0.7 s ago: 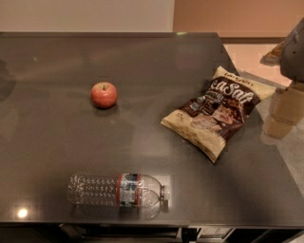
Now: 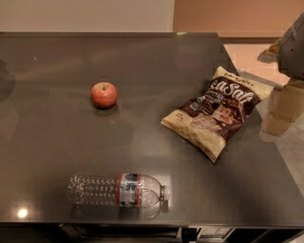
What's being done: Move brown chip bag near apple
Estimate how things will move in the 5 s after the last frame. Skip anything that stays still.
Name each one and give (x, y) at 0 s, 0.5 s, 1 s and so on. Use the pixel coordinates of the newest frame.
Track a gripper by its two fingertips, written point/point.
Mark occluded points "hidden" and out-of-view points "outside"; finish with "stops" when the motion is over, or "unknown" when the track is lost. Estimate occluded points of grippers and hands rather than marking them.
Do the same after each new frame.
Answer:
brown chip bag: (218, 111) (218, 111) (218, 111) (218, 111) (218, 111) (218, 111) (217, 109) (215, 103) (207, 95) (194, 89) (177, 84)
robot gripper: (259, 59)/(266, 139) (241, 57)/(253, 128) (223, 55)/(241, 118) (221, 57)/(244, 116) (219, 58)/(247, 113) (215, 66)/(245, 113) (218, 78)/(240, 107) (223, 85)/(232, 95) (218, 80)/(221, 83) (203, 71)/(207, 74) (185, 66)/(188, 69)

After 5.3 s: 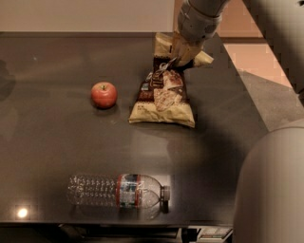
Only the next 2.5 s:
brown chip bag: (166, 82) (156, 81) (148, 81) (144, 81) (143, 85) (142, 89)
robot gripper: (173, 63)/(177, 66) (161, 63)/(165, 66) (152, 63)/(156, 66) (149, 63)/(153, 66) (142, 52)/(159, 74) (136, 41)/(166, 81)

